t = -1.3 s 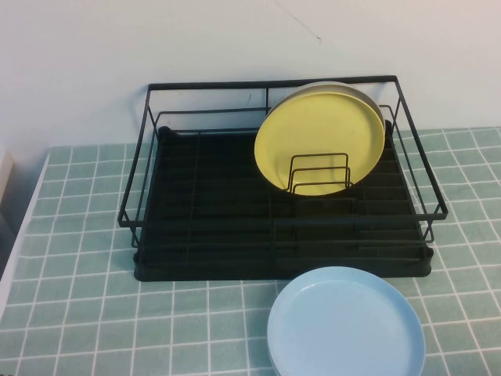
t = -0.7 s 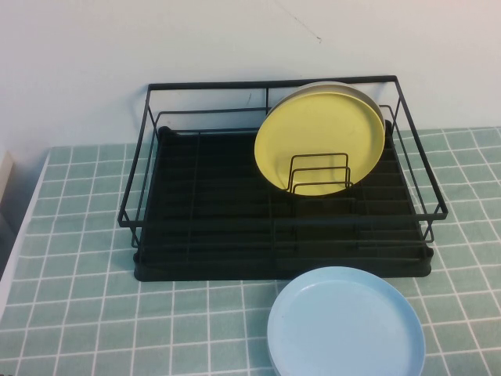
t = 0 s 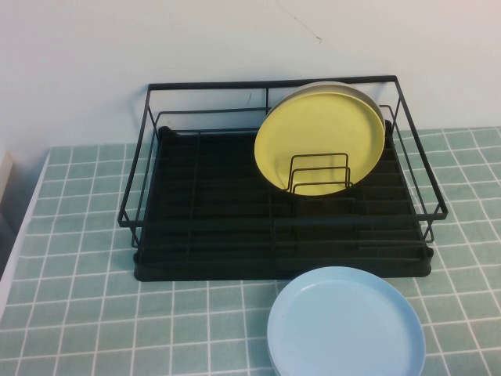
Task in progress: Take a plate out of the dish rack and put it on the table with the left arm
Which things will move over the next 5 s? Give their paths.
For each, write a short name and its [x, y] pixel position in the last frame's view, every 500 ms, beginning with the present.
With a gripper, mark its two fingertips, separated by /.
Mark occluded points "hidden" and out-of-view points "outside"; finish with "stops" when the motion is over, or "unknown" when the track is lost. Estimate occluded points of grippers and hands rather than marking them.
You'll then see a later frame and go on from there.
yellow plate: [319, 144] [319, 144] [319, 144] [319, 144] [319, 144] [319, 144] [319, 144] [324, 135] [347, 90] [370, 44] [365, 125]
robot's left gripper: outside outside outside outside [30, 153]/[30, 153] [176, 137]/[176, 137] [256, 101]/[274, 107] [269, 116]/[286, 120] [273, 118]/[280, 120] outside [282, 129]/[282, 129]

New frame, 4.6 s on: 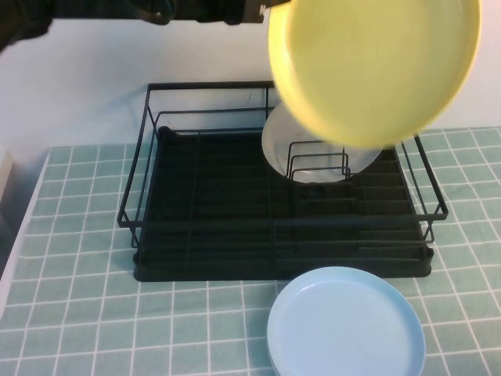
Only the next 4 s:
yellow plate: [374, 35] [363, 148] [352, 260] [345, 327] stops
robot's left gripper: outside [285, 171]/[286, 171] [294, 269]/[295, 270] [286, 204]/[300, 208] [213, 167]/[213, 167] [149, 308]/[149, 308] [154, 346]/[154, 346] [22, 338]/[22, 338] outside

